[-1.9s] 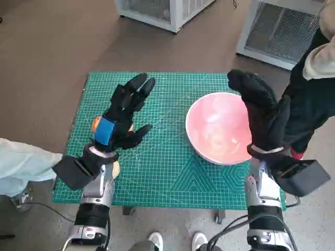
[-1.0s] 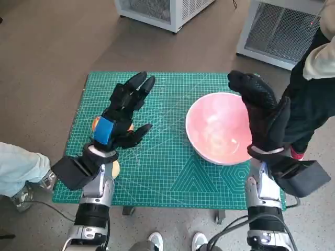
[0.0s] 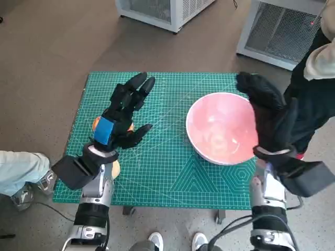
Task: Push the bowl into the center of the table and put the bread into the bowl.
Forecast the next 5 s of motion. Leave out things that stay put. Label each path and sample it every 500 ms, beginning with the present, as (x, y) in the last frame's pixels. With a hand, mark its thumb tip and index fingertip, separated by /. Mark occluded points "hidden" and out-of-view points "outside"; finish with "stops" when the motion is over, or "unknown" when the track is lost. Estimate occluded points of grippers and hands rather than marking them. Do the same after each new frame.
pink bowl: (226, 129) (226, 129) (226, 129) (226, 129) (221, 130) (208, 129) (194, 127) (187, 128) stops
left robot hand: (152, 125)/(154, 78) (151, 125)/(153, 79) (151, 125)/(152, 79) (150, 124)/(152, 79) (149, 124)/(150, 77) (145, 126)/(145, 79) (139, 130)/(139, 82) (136, 130)/(135, 83) (137, 129)/(135, 83) (139, 127)/(136, 81) (145, 119)/(145, 70)
right robot hand: (295, 99)/(240, 75) (315, 99)/(279, 75) (317, 108)/(288, 85) (311, 113)/(281, 97) (296, 106)/(270, 96) (280, 98)/(256, 90) (265, 88)/(240, 82) (257, 85)/(232, 82) (255, 81)/(230, 79) (262, 70)/(233, 62) (279, 77)/(231, 56)

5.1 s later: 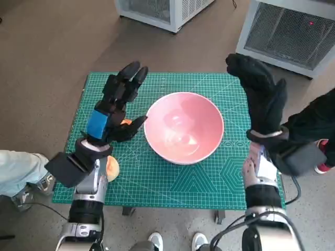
long bread roll: (114, 128) (114, 128) (114, 128) (114, 128) (114, 128) (114, 128) (114, 128) (114, 128) (112, 123) (111, 110) (117, 89)
left robot hand: (147, 117)/(147, 67) (131, 117)/(134, 67) (114, 117)/(121, 66) (98, 117)/(108, 66) (100, 127)/(118, 84) (105, 133)/(126, 96) (111, 137)/(131, 108) (115, 139)/(132, 118) (114, 134)/(130, 115) (112, 123)/(129, 101) (117, 105)/(137, 79)
right robot hand: (283, 79)/(230, 56) (282, 84)/(228, 59) (282, 88)/(226, 61) (281, 92)/(224, 64) (280, 89)/(224, 63) (283, 89)/(226, 62) (284, 89)/(227, 62) (285, 89)/(227, 62) (285, 90)/(227, 63) (284, 90)/(226, 63) (283, 93)/(226, 66)

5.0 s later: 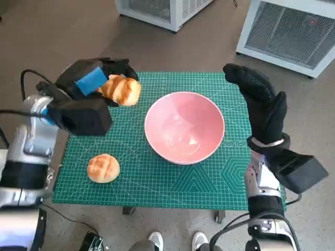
long bread roll: (117, 89) (149, 98) (175, 108) (182, 121) (177, 134) (182, 134) (188, 131) stops
left robot hand: (117, 105)/(137, 79) (145, 112)/(170, 89) (167, 120)/(196, 101) (172, 129)/(204, 108) (168, 131)/(201, 102) (143, 133)/(174, 93) (119, 144)/(148, 100) (102, 161)/(128, 116) (94, 172)/(119, 129) (99, 174)/(123, 138) (104, 176)/(127, 147)
right robot hand: (283, 93)/(226, 66) (283, 94)/(227, 68) (286, 96)/(230, 68) (291, 99)/(235, 70) (291, 100)/(237, 71) (287, 100)/(234, 71) (282, 98)/(229, 71) (279, 95)/(225, 70) (276, 93)/(222, 69) stops

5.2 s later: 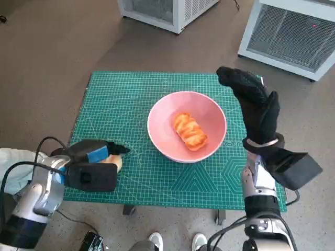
round bread bun: (106, 164) (108, 162) (103, 155) (103, 120) (144, 111) (179, 120) (184, 126) (179, 141) (176, 143) (175, 140) (174, 138)
left robot hand: (106, 177)/(129, 150) (107, 175)/(127, 158) (103, 170)/(122, 152) (106, 136)/(122, 115) (146, 129)/(164, 108) (176, 135)/(199, 119) (180, 140)/(206, 119) (177, 140)/(205, 109) (170, 128)/(191, 89) (163, 114)/(173, 67) (156, 104)/(161, 53)
right robot hand: (275, 92)/(220, 70) (276, 93)/(221, 69) (275, 92)/(220, 69) (274, 93)/(219, 70) (275, 94)/(221, 71) (282, 97)/(227, 72) (291, 101)/(235, 74) (291, 102)/(238, 74) (291, 99)/(236, 71) (291, 95)/(233, 67) (291, 91)/(232, 62)

